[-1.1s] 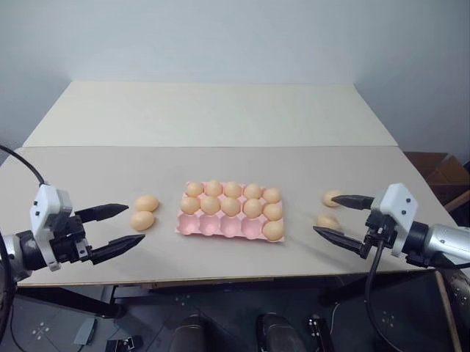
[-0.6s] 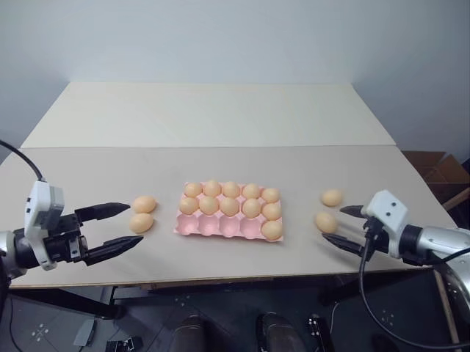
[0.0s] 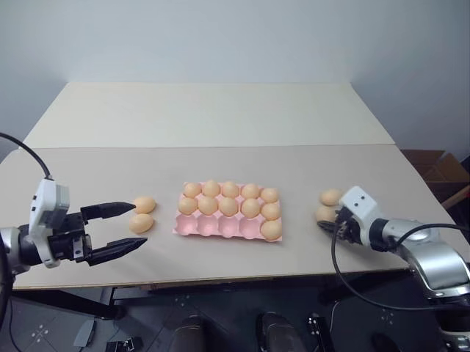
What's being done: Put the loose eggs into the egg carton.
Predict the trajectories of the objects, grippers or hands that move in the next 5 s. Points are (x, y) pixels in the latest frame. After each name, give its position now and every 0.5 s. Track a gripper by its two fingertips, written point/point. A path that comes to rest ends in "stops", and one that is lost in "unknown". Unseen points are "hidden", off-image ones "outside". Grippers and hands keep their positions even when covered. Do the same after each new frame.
light brown egg: (326, 216) (243, 218) (248, 225) (249, 226) (246, 225) (245, 226) hidden (248, 226) stops
light brown egg: (331, 197) (332, 198) (329, 197) (330, 198) (328, 196) (321, 188) (262, 200) (226, 220) (225, 225) stops
left gripper: (137, 206)/(148, 239) (136, 205)/(147, 239) (134, 204)/(145, 238) (129, 206)/(140, 238) (129, 200)/(139, 233) (131, 198)/(142, 231) (129, 200)/(140, 233) (126, 201)/(137, 234) (105, 206)/(120, 237) (86, 222)/(105, 247) (107, 223)/(127, 244)
right gripper: (333, 211)/(316, 223) (251, 210)/(235, 228) (261, 206)/(248, 238) (312, 197)/(296, 227) (334, 191)/(315, 212) (324, 180)/(307, 192) (260, 189)/(248, 206) (226, 194)/(212, 219) (270, 185)/(255, 217) (304, 188)/(291, 221) (309, 190)/(294, 223)

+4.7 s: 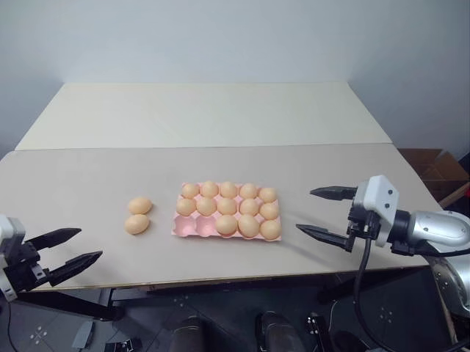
light brown egg: (137, 224) (138, 223) (141, 224) (177, 222) (203, 223) (207, 224) stops
light brown egg: (140, 206) (141, 205) (141, 205) hidden hidden (144, 205) (146, 204) (144, 203) (152, 206) (177, 218) (189, 223)
left gripper: (81, 230)/(103, 252) (125, 219)/(143, 238) (133, 221)/(143, 229) (170, 217)/(179, 228) (189, 206)/(200, 227) (135, 204)/(151, 232) (107, 199)/(129, 222) (129, 194)/(149, 209) (152, 198)/(167, 211) (181, 205)/(190, 224) (192, 204)/(201, 231)
right gripper: (309, 192)/(295, 225) (308, 188)/(293, 222) (308, 186)/(292, 219) (308, 185)/(291, 219) (309, 183)/(291, 217) (311, 181)/(293, 213) stops

